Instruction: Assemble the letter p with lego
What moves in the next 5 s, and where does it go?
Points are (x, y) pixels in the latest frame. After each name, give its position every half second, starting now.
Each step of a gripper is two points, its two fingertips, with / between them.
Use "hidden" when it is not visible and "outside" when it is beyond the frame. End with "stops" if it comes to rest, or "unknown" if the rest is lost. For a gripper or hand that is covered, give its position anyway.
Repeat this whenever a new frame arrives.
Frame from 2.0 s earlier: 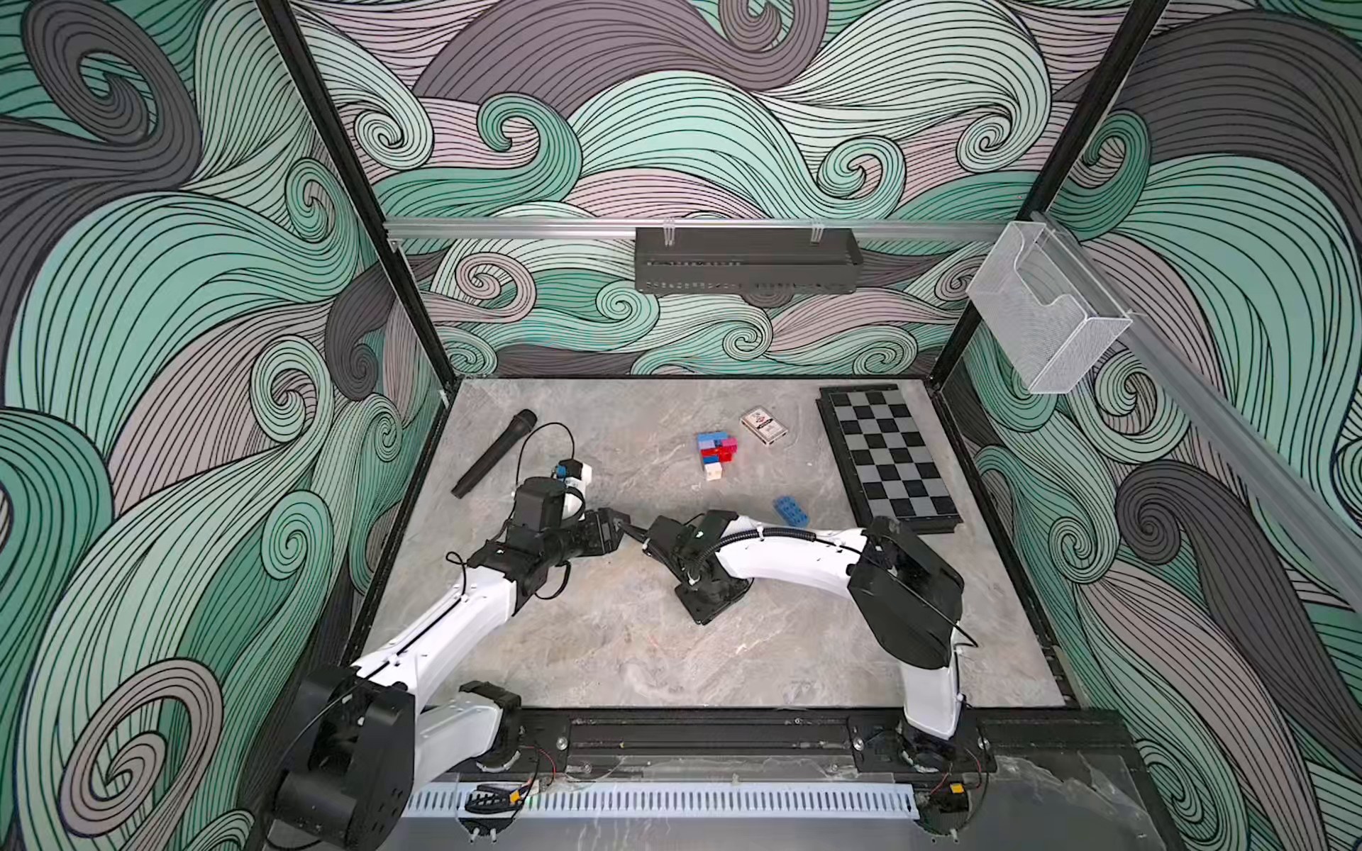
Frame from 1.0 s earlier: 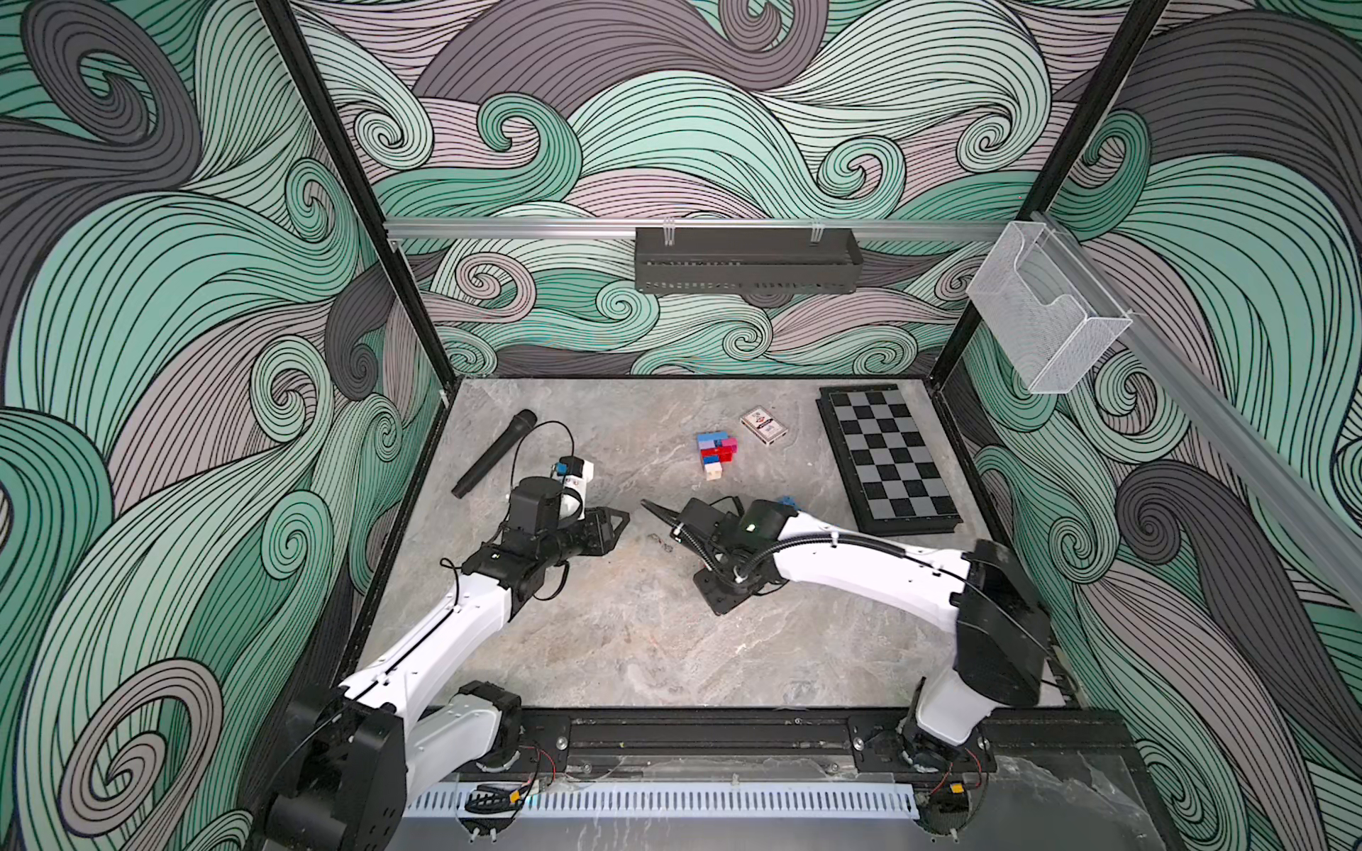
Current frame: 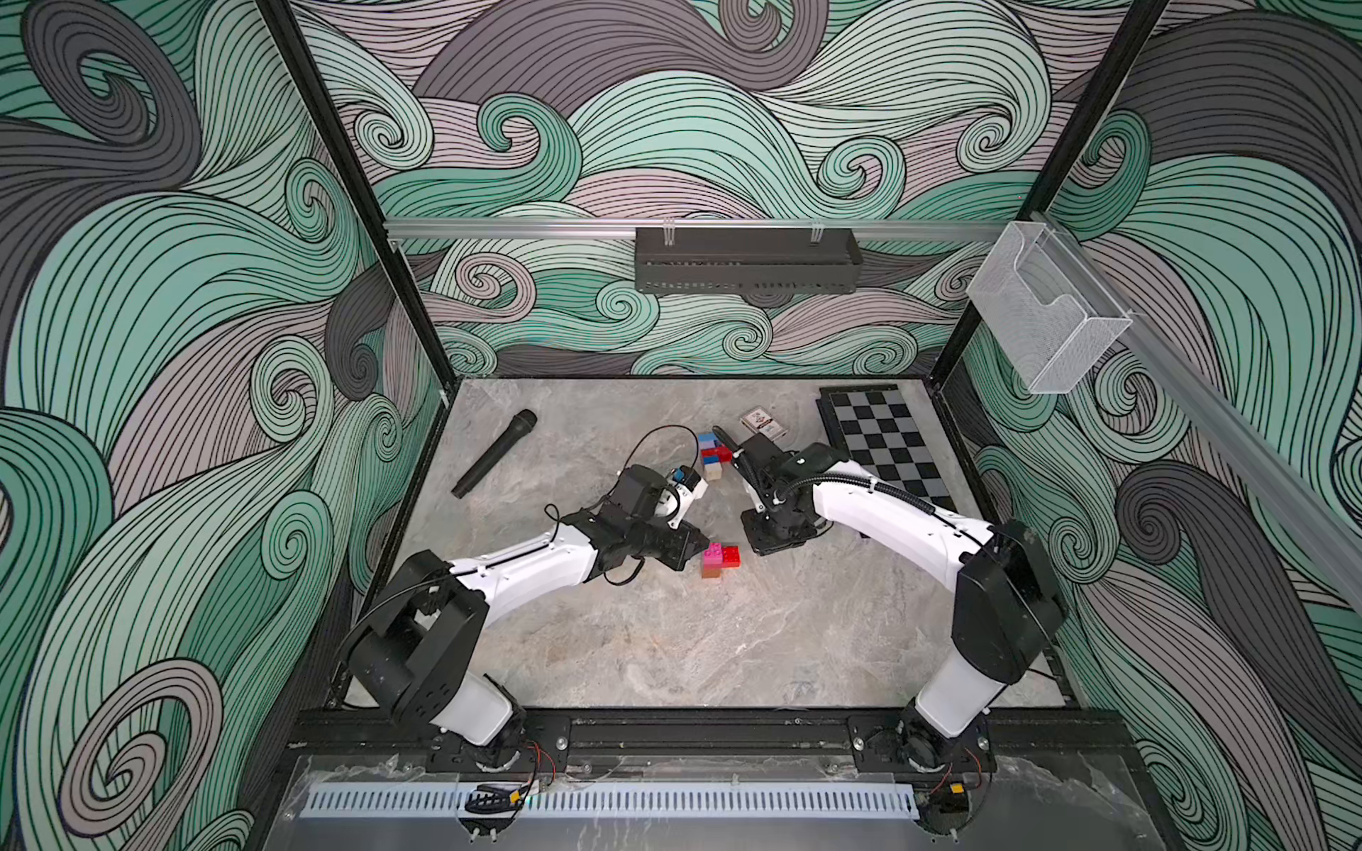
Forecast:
robot's right gripper: (759, 548)/(775, 543) (748, 546)/(765, 543) (740, 548)/(757, 544) stops

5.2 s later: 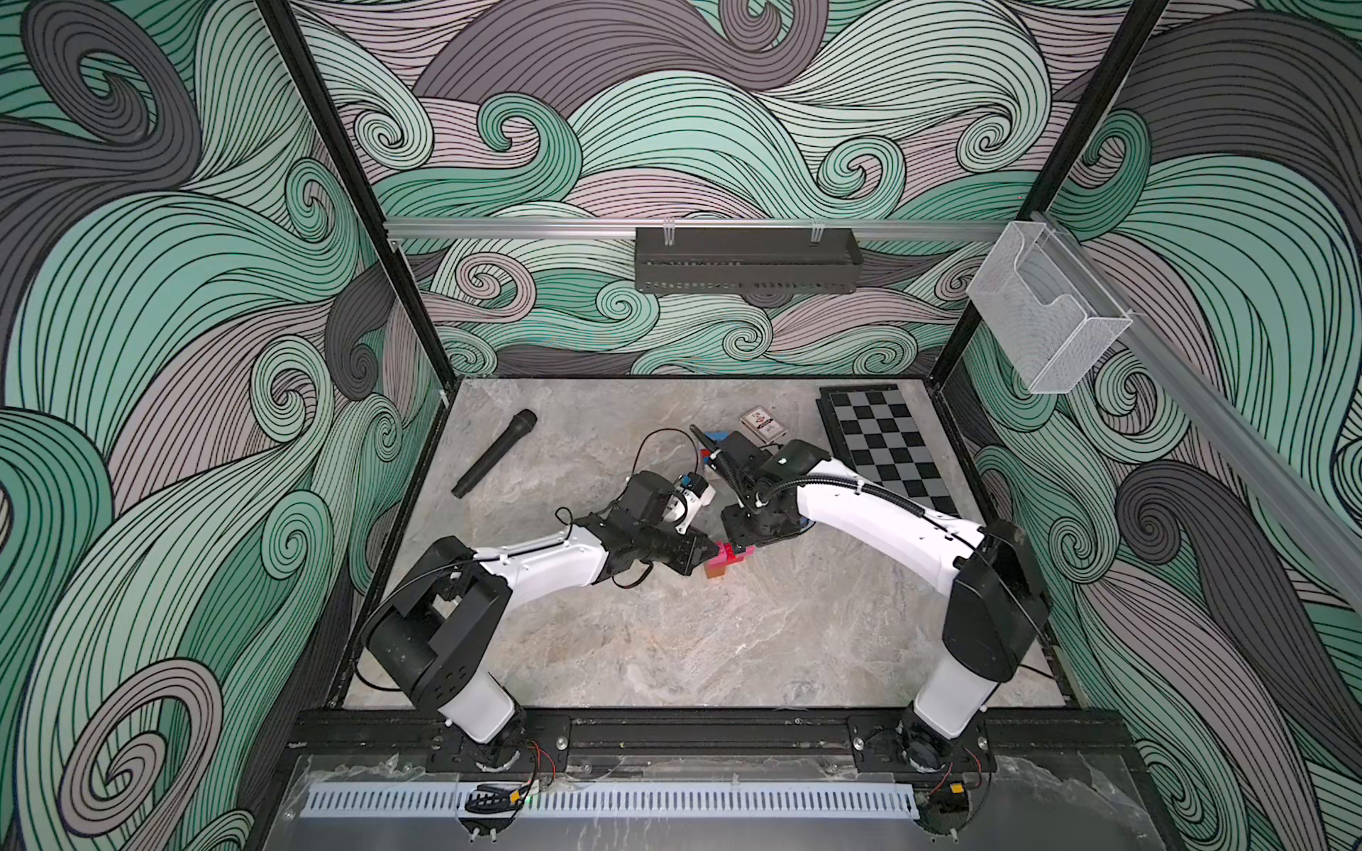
orange lego brick: (713, 566) (713, 566) (713, 566) (714, 566) (715, 565) (717, 566) (721, 572) (734, 570) (745, 568) stops
red lego brick: (728, 555) (728, 555) (728, 555) (728, 555) (728, 554) (729, 556) (732, 560) (745, 560) (758, 560) stops
pink lego brick: (713, 557) (713, 557) (715, 555) (715, 554) (715, 552) (716, 554) (720, 561) (734, 559) (745, 557) stops
pink lego brick: (741, 549) (741, 547) (741, 547) (741, 547) (741, 546) (741, 546) (744, 550) (758, 551) (771, 551) stops
robot's left gripper: (714, 551)/(715, 551) (712, 546)/(719, 549) (699, 528)/(722, 555) (696, 553)/(716, 588) (708, 544)/(727, 576) (712, 556)/(721, 570) (718, 563)/(725, 578) (733, 562)/(738, 578) (743, 559)/(747, 575) stops
robot's right gripper: (736, 542)/(770, 533) (760, 540)/(796, 531) (779, 533)/(818, 523) (794, 535)/(839, 519) (804, 544)/(850, 527) (800, 539)/(844, 525) (780, 532)/(814, 519) (783, 515)/(812, 504) (785, 516)/(802, 510) (790, 512)/(804, 507) (791, 506)/(796, 490)

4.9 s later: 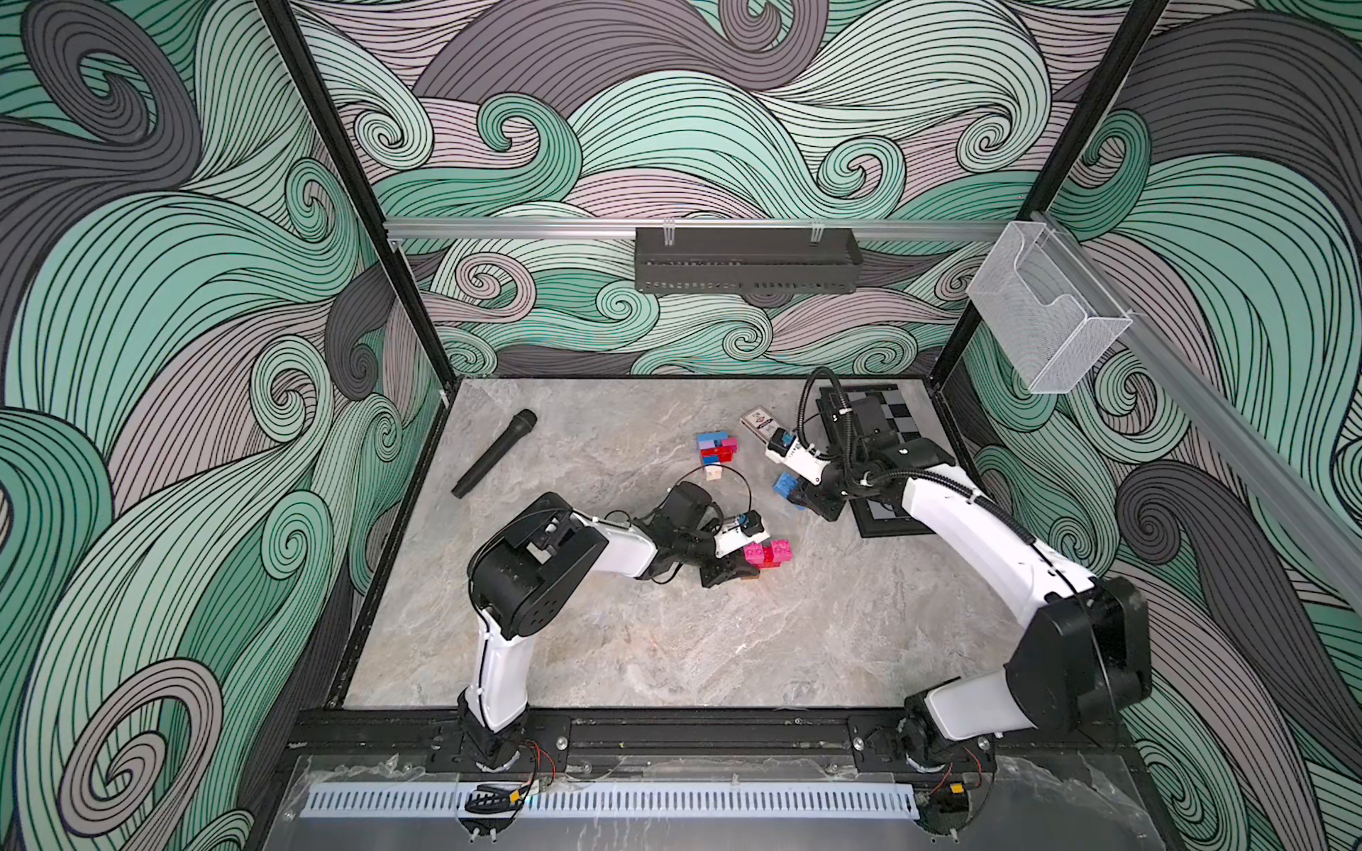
blue lego brick: (787, 485) (779, 521) (784, 537) (797, 553) (818, 579) (828, 585) (828, 585) (827, 588) (825, 588) (820, 573) (806, 548)
robot's right gripper: (791, 498)/(799, 484) (789, 533)/(789, 515) (783, 546)/(781, 532) (784, 537)/(783, 519) (791, 544)/(797, 507) (832, 571)/(830, 528) (831, 604)/(817, 563) (831, 609)/(816, 572) (830, 598)/(822, 577) (825, 586)/(820, 569) (812, 549)/(811, 530)

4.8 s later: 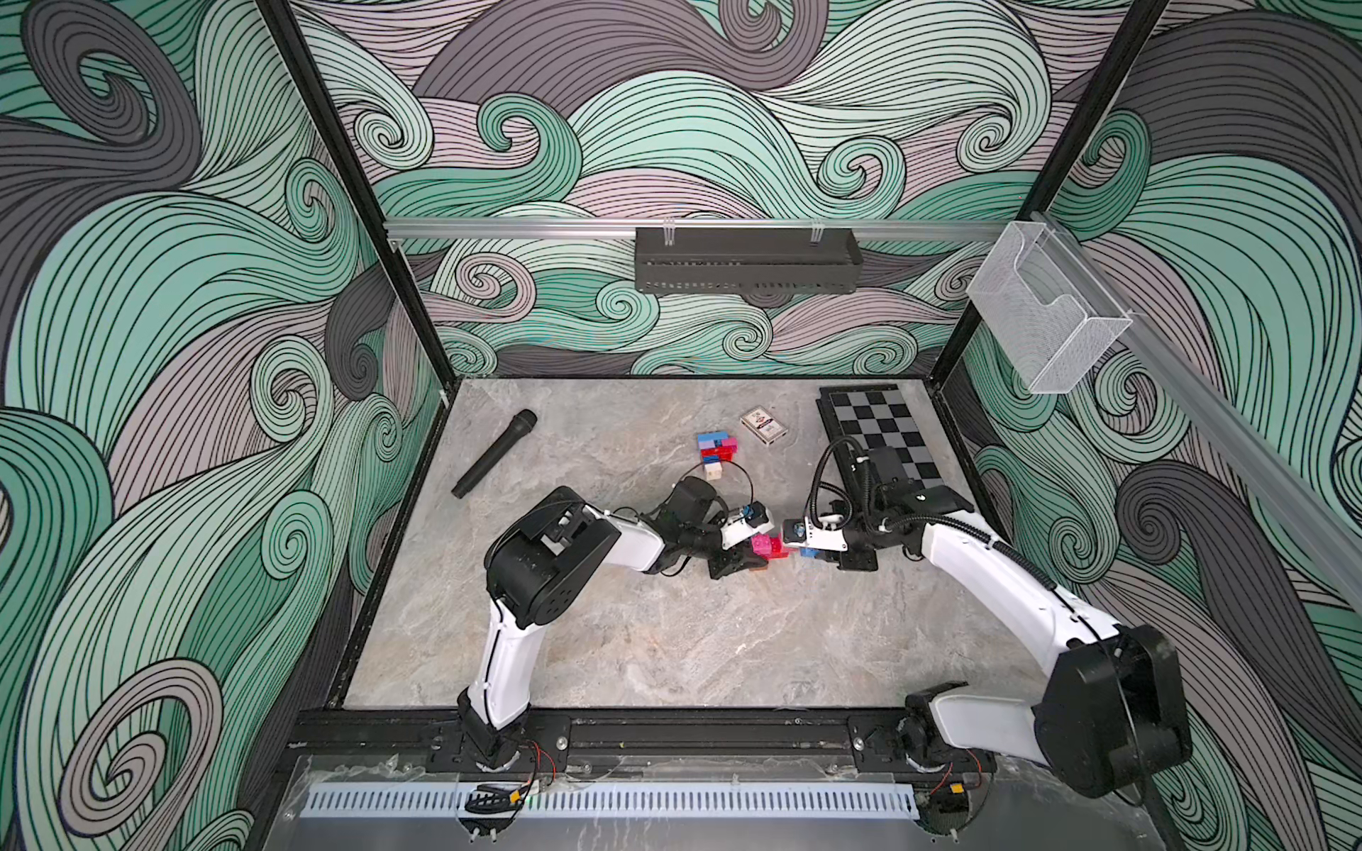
blue lego brick: (815, 551) (792, 545) (774, 537) (773, 533) (773, 530) stops
robot's right gripper: (818, 555)/(816, 537) (796, 552)/(793, 533) (781, 548)/(778, 530) (780, 544)/(777, 527) (778, 542)/(775, 525) (777, 531)/(776, 514) stops

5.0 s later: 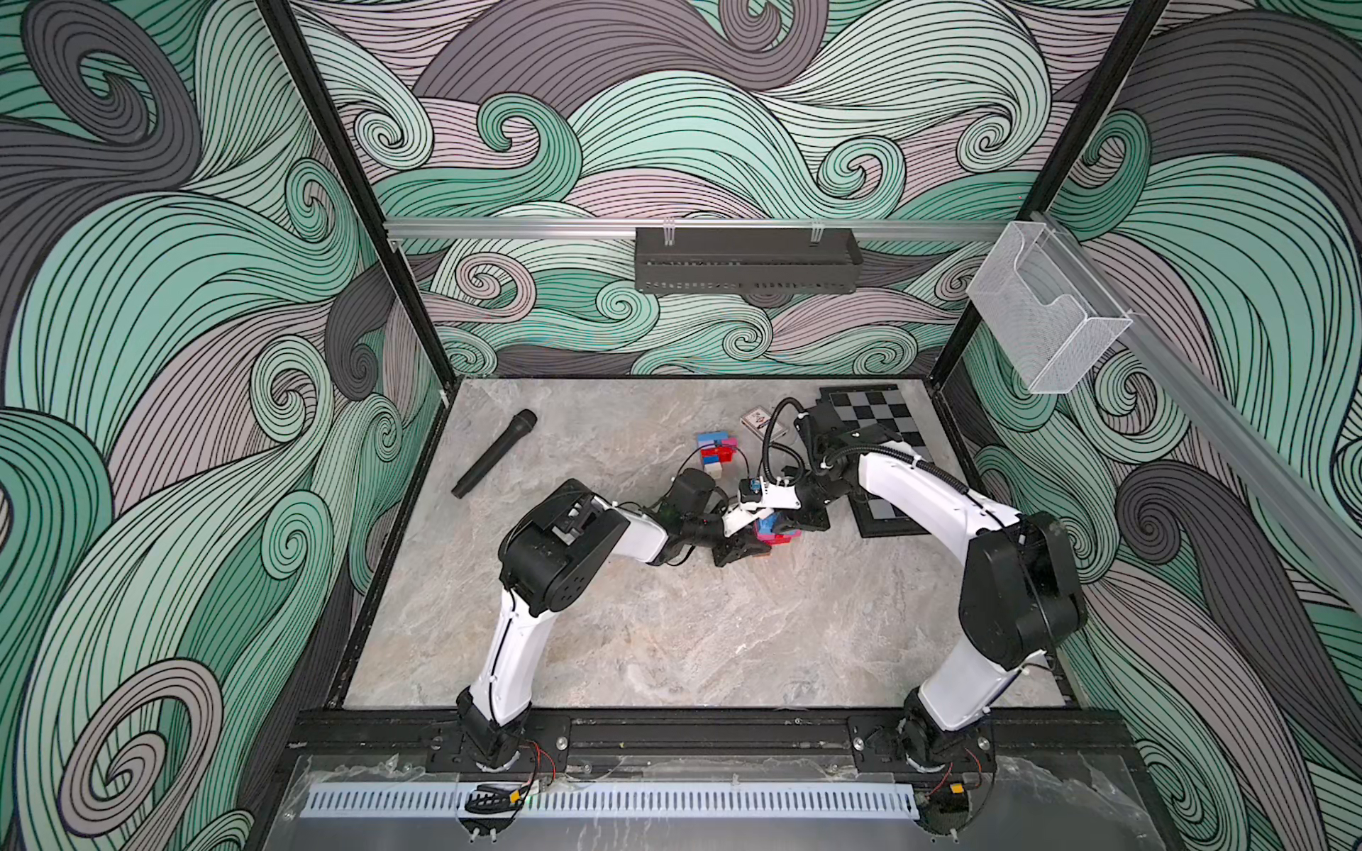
blue lego brick: (768, 521) (768, 521) (768, 521) (768, 521) (768, 521) (770, 522) (772, 523) (729, 503) (645, 432) (664, 434) (673, 443)
orange lego brick: (762, 547) (762, 547) (762, 547) (762, 547) (762, 547) (762, 547) (758, 548) (718, 537) (649, 471) (668, 470) (675, 476)
red lego brick: (775, 538) (775, 538) (775, 538) (775, 538) (775, 538) (775, 538) (772, 537) (731, 521) (653, 451) (669, 454) (679, 459)
pink lego brick: (762, 534) (762, 534) (762, 534) (762, 534) (762, 534) (762, 534) (759, 534) (720, 517) (640, 446) (658, 447) (666, 455)
pink lego brick: (790, 534) (790, 534) (790, 534) (790, 534) (790, 534) (790, 534) (786, 531) (742, 511) (660, 439) (679, 442) (688, 449)
robot's left gripper: (762, 537)/(766, 551) (762, 537)/(766, 551) (762, 537)/(766, 552) (762, 537)/(766, 551) (762, 537)/(766, 551) (762, 537)/(766, 552) (761, 536)/(765, 550) (717, 521)/(727, 531) (646, 470)/(656, 467) (671, 465)/(680, 461) (672, 474)/(683, 468)
robot's right gripper: (773, 530)/(770, 514) (772, 530)/(769, 514) (771, 530)/(767, 515) (771, 532)/(768, 517) (772, 533)/(768, 518) (766, 538)/(759, 507) (805, 519)/(810, 473) (842, 419)/(901, 403) (813, 442)/(857, 445) (809, 446)/(853, 451) (807, 450)/(851, 456)

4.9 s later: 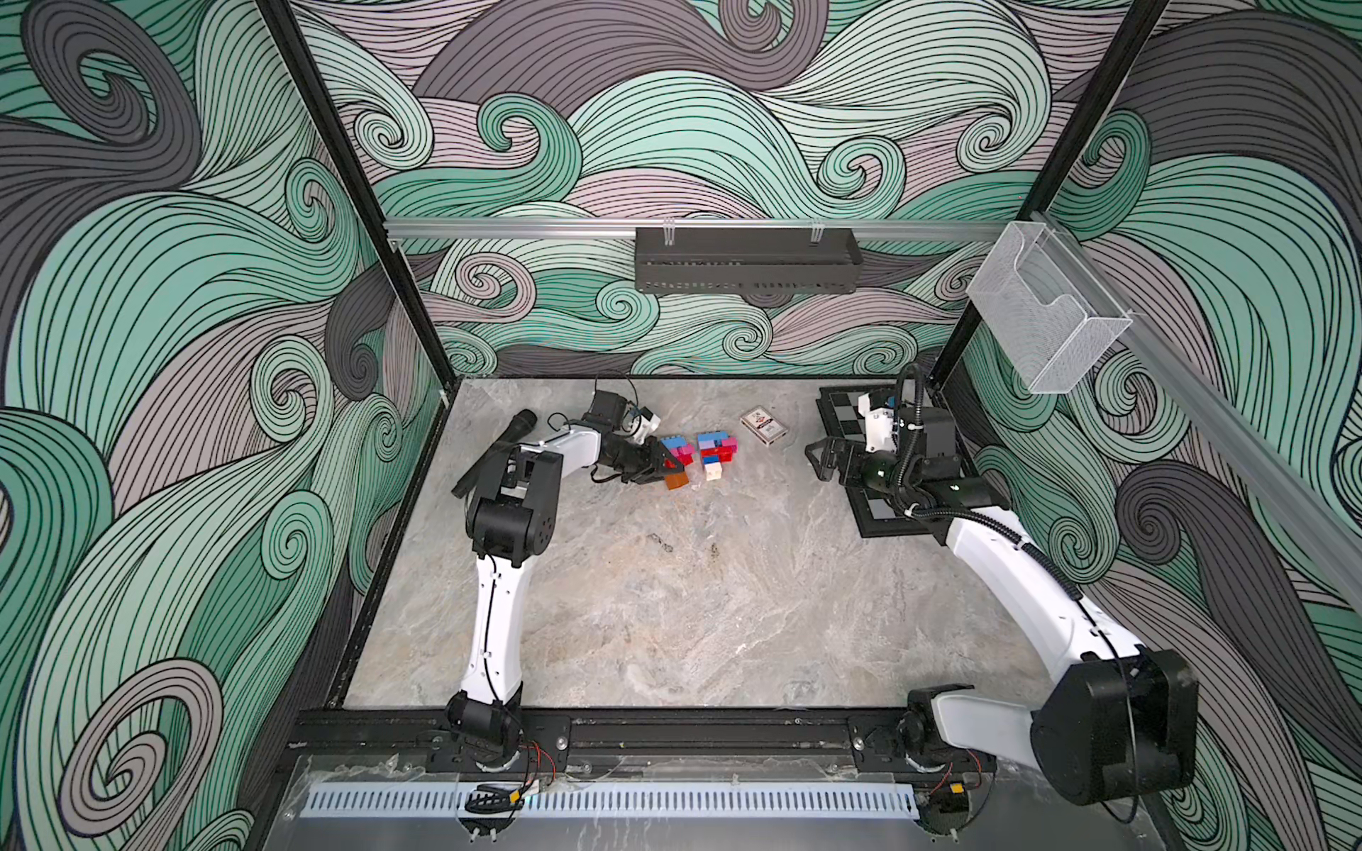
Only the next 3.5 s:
robot's left gripper: (673, 474)/(682, 469) (661, 469)/(691, 455) (611, 451)/(654, 449) (469, 509)/(524, 495) (491, 496)/(541, 489) stops
robot's right gripper: (807, 449)/(852, 455) (807, 449)/(852, 455) (817, 456)/(866, 456) (826, 505)/(877, 500) (836, 476)/(887, 474) (833, 479)/(883, 476) (833, 475)/(886, 469) (837, 487)/(887, 485)

